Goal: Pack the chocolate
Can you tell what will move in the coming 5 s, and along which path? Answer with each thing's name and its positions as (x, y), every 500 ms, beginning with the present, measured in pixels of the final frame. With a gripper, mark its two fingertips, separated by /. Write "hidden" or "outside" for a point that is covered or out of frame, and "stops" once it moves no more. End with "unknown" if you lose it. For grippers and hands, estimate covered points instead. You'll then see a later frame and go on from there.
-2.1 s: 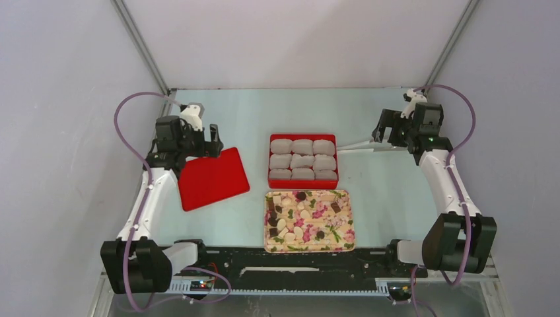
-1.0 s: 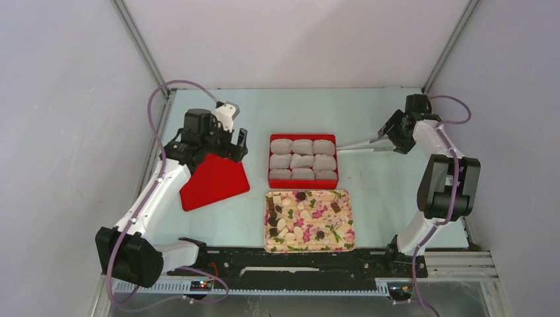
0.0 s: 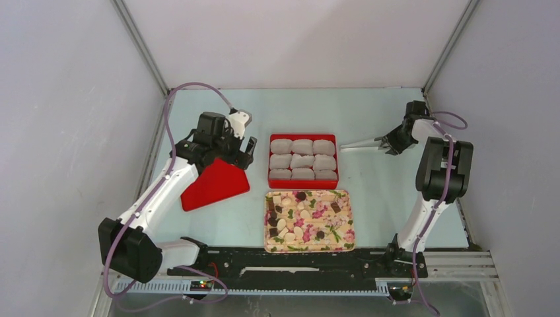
metal tongs with white handle: (378, 144) (384, 143) (382, 138) (382, 139) (385, 142) (388, 146) (370, 145) (369, 162) (370, 177) (367, 178) (364, 178)
robot's left gripper: (231, 148)/(252, 159) (232, 146)/(253, 157) (232, 147)/(253, 158) (232, 147)/(253, 158) (232, 148)/(253, 160) (254, 157)/(270, 173) (291, 143)/(297, 166) (310, 143)/(305, 165) (339, 167)/(335, 180) (334, 177)/(330, 191) (326, 157)/(325, 172)
robot's right gripper: (383, 147)/(387, 152) (390, 145)/(398, 157) (385, 138)/(392, 149) (382, 135)/(390, 148) (386, 144)/(391, 150) (396, 151)/(396, 151) (377, 144)/(377, 144) (374, 161)/(374, 161) (371, 170)/(371, 170) (368, 170)/(368, 170) (365, 173)/(365, 173)

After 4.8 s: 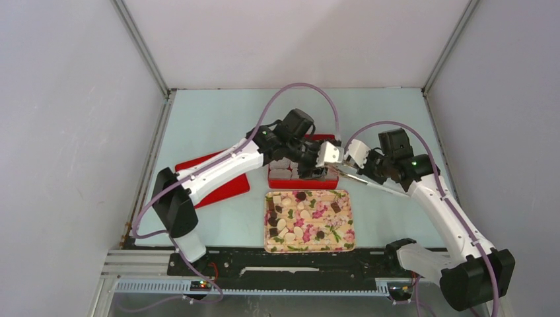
metal tongs with white handle: (365, 178) (363, 178) (358, 179) (353, 181) (341, 196) (343, 183) (345, 166) (346, 162) (348, 162) stops
robot's left gripper: (327, 164)/(325, 179) (330, 165)/(329, 177) (328, 177)/(327, 185) (330, 184)/(330, 184) (313, 193)/(313, 193) (311, 182)/(311, 182) (323, 152)/(323, 152) (322, 148)/(322, 148) (323, 147)/(323, 147) (325, 147)/(325, 147) (324, 147)/(319, 152)
robot's right gripper: (366, 172)/(366, 172) (364, 174)/(364, 174) (362, 173)/(362, 173) (359, 176)/(359, 176) (352, 168)/(363, 151) (350, 179)/(353, 164) (346, 188)/(348, 175) (345, 184)/(346, 174) (345, 178)/(346, 168) (346, 173)/(345, 168) (347, 172)/(348, 169)

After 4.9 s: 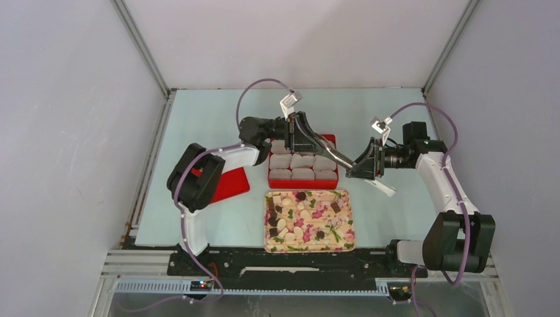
metal tongs with white handle: (347, 163) (365, 161) (375, 162) (351, 183) (336, 192) (331, 197) (333, 199) (333, 200) (331, 192) (318, 155) (309, 135)
white oval chocolate: (304, 215) (304, 215) (304, 215) (304, 215) (304, 215) (304, 215) (304, 215) (304, 213) (302, 202) (289, 158) (280, 134)
robot's left gripper: (326, 147)/(324, 150) (298, 122)/(307, 133) (245, 117)/(263, 132) (217, 126)/(239, 135) (204, 136)/(227, 140) (210, 140)/(232, 143) stops
robot's right gripper: (346, 173)/(346, 169) (358, 169)/(362, 166) (382, 169)/(386, 163) (350, 193)/(351, 182) (334, 202)/(333, 193) (338, 205)/(338, 196) (339, 208)/(339, 198) (340, 207)/(339, 199) (342, 200)/(341, 193) (322, 158)/(324, 151) (309, 141)/(311, 135)

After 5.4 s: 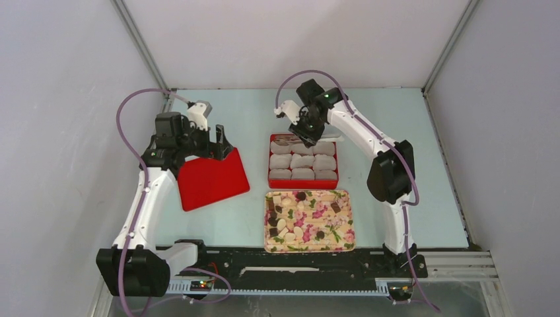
metal tongs with white handle: (307, 140) (307, 141) (322, 157) (333, 177) (336, 195) (335, 199) (333, 199) (329, 201) (329, 198) (332, 178) (333, 154)
white oval chocolate: (300, 207) (300, 207) (300, 207) (300, 207) (300, 207) (300, 207) (299, 207) (295, 207) (292, 204) (296, 179) (300, 148)
robot's right gripper: (308, 146)/(310, 141) (307, 147)/(310, 140) (317, 159)/(320, 153) (338, 189)/(340, 183) (337, 200)/(338, 193) (338, 207)/(339, 197) (334, 208)/(335, 198) (332, 209)/(333, 199) (328, 206)/(328, 198) (337, 184)/(339, 176) (332, 156)/(336, 150)

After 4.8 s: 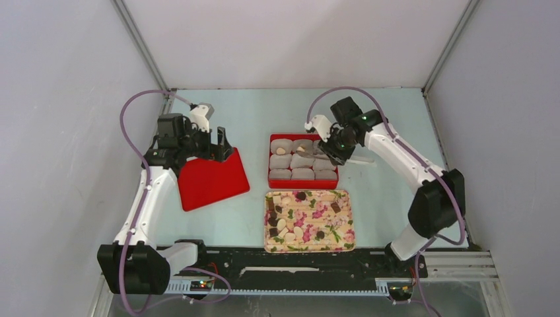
metal tongs with white handle: (334, 156) (331, 151) (331, 150) (331, 165) (333, 201) (332, 215) (332, 213) (344, 184) (351, 163) (352, 151) (350, 151)
white oval chocolate: (297, 232) (297, 232) (297, 232) (297, 232) (297, 232) (297, 232) (298, 224) (310, 184) (319, 156) (323, 141) (322, 143)
robot's left gripper: (212, 144)/(233, 149) (212, 146)/(233, 152) (212, 146)/(233, 152) (213, 146)/(233, 152) (213, 147)/(234, 152) (213, 147)/(234, 152) (214, 147)/(234, 152) (214, 147)/(234, 152) (214, 147)/(234, 152) (245, 164)/(260, 177) (247, 169)/(261, 185)
robot's right gripper: (334, 163)/(338, 156) (330, 157)/(334, 152) (330, 158)/(335, 151) (335, 157)/(339, 150) (335, 214)/(335, 204) (334, 225)/(332, 214) (335, 222)/(334, 214) (343, 193)/(344, 185) (350, 165)/(353, 159) (348, 156)/(353, 151) (344, 157)/(349, 152)

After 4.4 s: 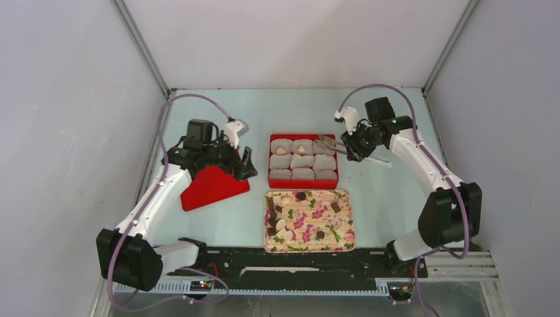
metal tongs with white handle: (352, 151) (350, 151) (349, 151) (348, 151) (349, 151) (333, 190) (321, 208) (317, 209) (317, 208) (324, 193) (320, 168)
white oval chocolate: (281, 224) (281, 224) (281, 224) (281, 224) (281, 224) (281, 224) (281, 224) (281, 224) (281, 218) (286, 198) (283, 166)
robot's left gripper: (241, 160)/(256, 172) (248, 169)/(261, 185) stops
robot's right gripper: (349, 158)/(353, 153) (344, 156)/(349, 152) (344, 158)/(350, 153) (343, 158)/(349, 153) (345, 156)/(351, 149) (331, 197)/(333, 187) (327, 217)/(325, 206) (323, 216)/(322, 205) (320, 217)/(318, 208) (327, 204)/(327, 195) (321, 173)/(324, 165)

